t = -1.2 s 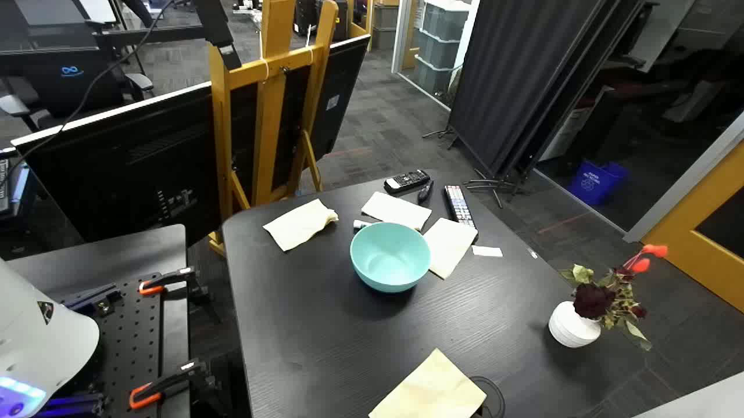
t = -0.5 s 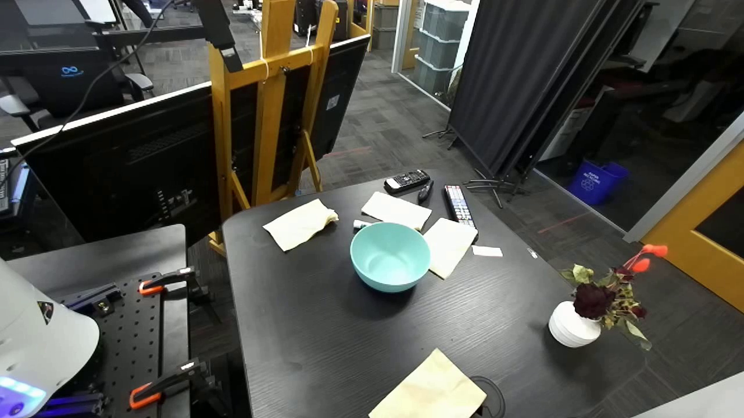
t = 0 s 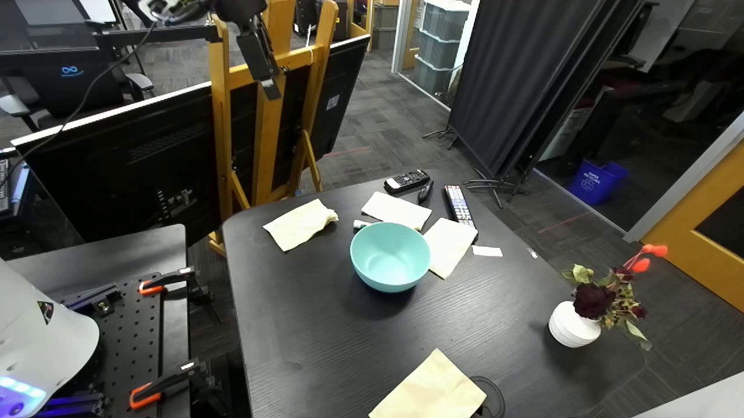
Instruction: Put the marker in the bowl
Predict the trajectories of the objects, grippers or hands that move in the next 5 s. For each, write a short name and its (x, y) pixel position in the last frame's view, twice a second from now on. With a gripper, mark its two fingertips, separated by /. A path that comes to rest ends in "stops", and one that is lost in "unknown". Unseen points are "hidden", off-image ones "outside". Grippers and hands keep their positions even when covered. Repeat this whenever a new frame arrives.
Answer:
white marker with green cap: (372, 228) (372, 228) (372, 228) (372, 228) (372, 228) (372, 228) (372, 228) (372, 228) (374, 225) (375, 213) (383, 190)
gripper: (277, 96)/(276, 74) (310, 139)/(316, 115) (335, 177)/(348, 153) (342, 204)/(357, 181) (347, 219)/(363, 197) (358, 228)/(375, 206) (365, 232)/(383, 211) (365, 242)/(380, 224) (376, 234)/(380, 229) (373, 216)/(377, 211) (379, 191)/(382, 187)

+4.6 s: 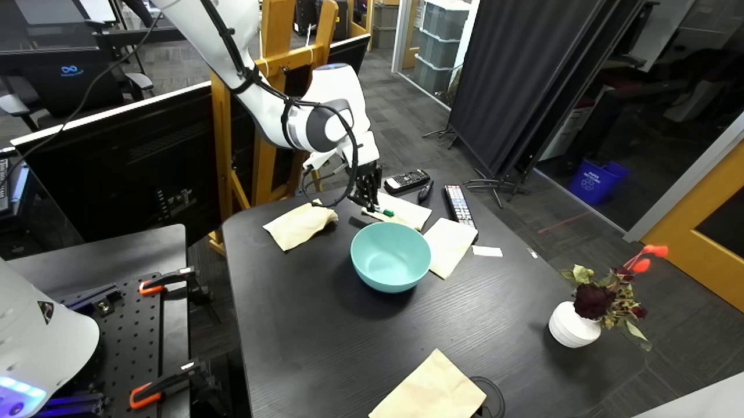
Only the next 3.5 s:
white marker with green cap: (375, 209) (385, 185) (384, 181) (381, 205) (377, 232) (379, 249) (383, 264) (386, 273)
gripper: (372, 210)/(375, 206) (381, 187)/(385, 182) (380, 181)/(385, 175) (367, 203)/(372, 197) (368, 233)/(375, 227) (370, 250)/(377, 244) (370, 260)/(388, 245) (367, 259)/(396, 233)

